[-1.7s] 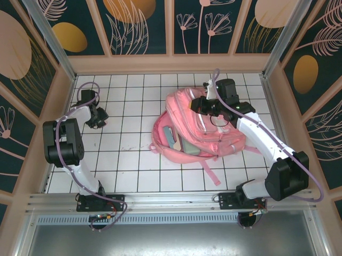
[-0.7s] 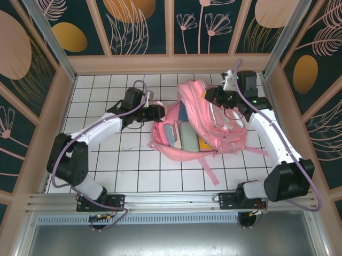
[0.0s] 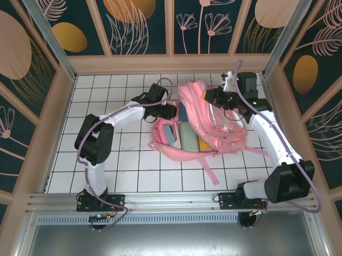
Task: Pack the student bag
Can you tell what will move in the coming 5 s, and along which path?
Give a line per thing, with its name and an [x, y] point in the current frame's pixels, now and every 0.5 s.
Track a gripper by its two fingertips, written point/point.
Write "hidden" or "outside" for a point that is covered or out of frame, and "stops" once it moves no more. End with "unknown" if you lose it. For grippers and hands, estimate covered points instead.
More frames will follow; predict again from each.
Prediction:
pink backpack: [199, 124] [199, 124] [199, 124] [199, 124] [199, 124] [199, 124] [198, 126] [197, 128] [191, 129] [187, 129] [175, 119]
small pink charger block: [173, 109] [174, 112] [176, 115] [177, 117] [177, 118] [177, 119] hidden hidden hidden hidden hidden
robot's left gripper: [164, 112]/[173, 113] [170, 118]/[178, 121] [168, 114]/[180, 118] [166, 112]/[174, 114] [165, 111]/[170, 111] [168, 113]/[174, 113] [151, 113]/[159, 113] [155, 119]/[155, 119] [150, 119]/[150, 119] [143, 120]/[143, 120] [139, 129]/[139, 129]
robot's right gripper: [203, 96]/[204, 96] [203, 96]/[204, 96] [203, 96]/[203, 96] [203, 96]/[203, 97] [203, 97]/[204, 97] [203, 98]/[203, 98] [201, 100]/[202, 100] [186, 114]/[186, 114] [181, 119]/[190, 120] [197, 151]/[203, 153] [202, 131]/[207, 133]

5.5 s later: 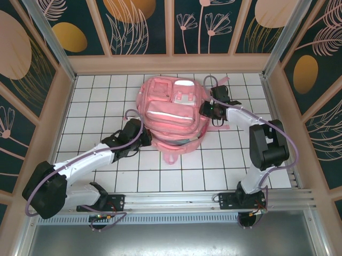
pink backpack: [173, 113] [173, 113] [173, 113] [171, 113] [163, 113] [163, 113] [163, 113] [163, 113] [163, 110] stops
robot's left gripper: [149, 135]/[149, 135] [146, 134]/[146, 134] [153, 135]/[153, 135] [159, 139]/[159, 139] [178, 141]/[183, 141] [168, 133]/[183, 135] [133, 111]/[149, 108] [125, 113]/[134, 109] [133, 114]/[133, 114] [140, 126]/[144, 124] [133, 141]/[138, 135]
robot's right gripper: [202, 111]/[207, 112] [205, 107]/[212, 109] [204, 120]/[212, 124] [201, 115]/[208, 118] [198, 105]/[206, 108] [205, 105]/[215, 109] [184, 129]/[194, 133] [178, 134]/[188, 138] [186, 127]/[194, 130] [201, 106]/[209, 109] [199, 109]/[208, 112]

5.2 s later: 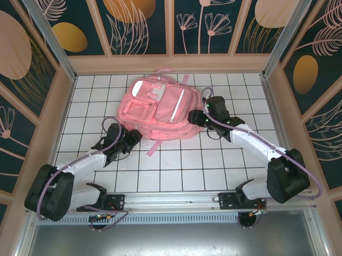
pink backpack: [160, 109] [161, 108] [162, 107] [162, 107] [162, 107] [162, 106] [162, 106] [163, 105] [165, 101] [167, 99] [168, 99]
robot's left gripper: [135, 142]/[140, 136] [141, 132]/[141, 132] [141, 127]/[141, 127] [141, 127]/[141, 127] [141, 127]/[141, 127] [140, 127]/[140, 127] [140, 127]/[140, 127] [140, 126]/[140, 126] [145, 121]/[145, 121] [148, 121]/[148, 121] [149, 120]/[149, 120]
robot's right gripper: [191, 116]/[200, 117] [177, 125]/[183, 125] [161, 134]/[168, 131] [161, 136]/[166, 134] [155, 143]/[159, 141] [151, 140]/[155, 138] [158, 138]/[158, 138] [167, 136]/[168, 136] [178, 125]/[178, 125] [182, 120]/[184, 120] [171, 125]/[176, 124]

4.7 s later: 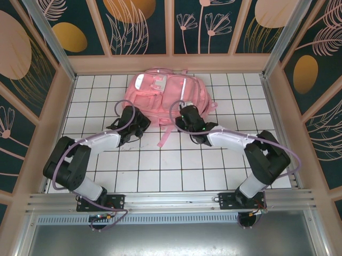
pink backpack: [167, 99] [168, 99] [168, 99] [168, 99] [167, 99] [163, 100] [158, 101] [154, 102] [151, 103] [148, 103] [141, 107]
robot's left gripper: [148, 122]/[148, 122] [150, 121]/[150, 121] [150, 120]/[150, 120] [150, 120]/[150, 120] [150, 120]/[150, 120] [142, 121]/[142, 121] [124, 123]/[128, 118] [147, 131]/[152, 125] [162, 131]/[162, 131] [148, 131]/[148, 131] [122, 132]/[122, 132]
robot's right gripper: [179, 120]/[182, 119] [169, 130]/[174, 129] [160, 131]/[164, 130] [159, 130]/[164, 129] [164, 129]/[164, 129] [181, 131]/[182, 131] [185, 131]/[185, 131] [171, 134]/[171, 134] [170, 135]/[170, 135] [177, 128]/[178, 128] [172, 129]/[172, 129]

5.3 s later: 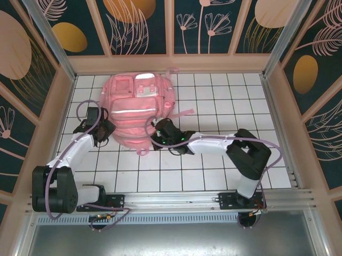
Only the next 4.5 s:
pink backpack: [137, 110] [137, 109] [136, 109] [135, 110] [134, 110] [136, 108] [151, 109] [165, 110] [168, 110] [168, 110]
robot's left gripper: [106, 133]/[111, 128] [121, 144]/[126, 135] [137, 139]/[139, 135] [129, 138]/[129, 138] [119, 134]/[119, 134] [129, 131]/[129, 131] [156, 133]/[157, 132] [124, 113]/[139, 101] [87, 104]/[107, 95] [83, 120]/[101, 113]
robot's right gripper: [153, 138]/[153, 138] [146, 140]/[147, 140] [146, 140]/[147, 140] [157, 134]/[157, 134] [172, 117]/[172, 117] [175, 112]/[176, 112] [198, 110]/[198, 110] [210, 93]/[227, 96] [226, 94]/[246, 97] [235, 116]/[254, 121]

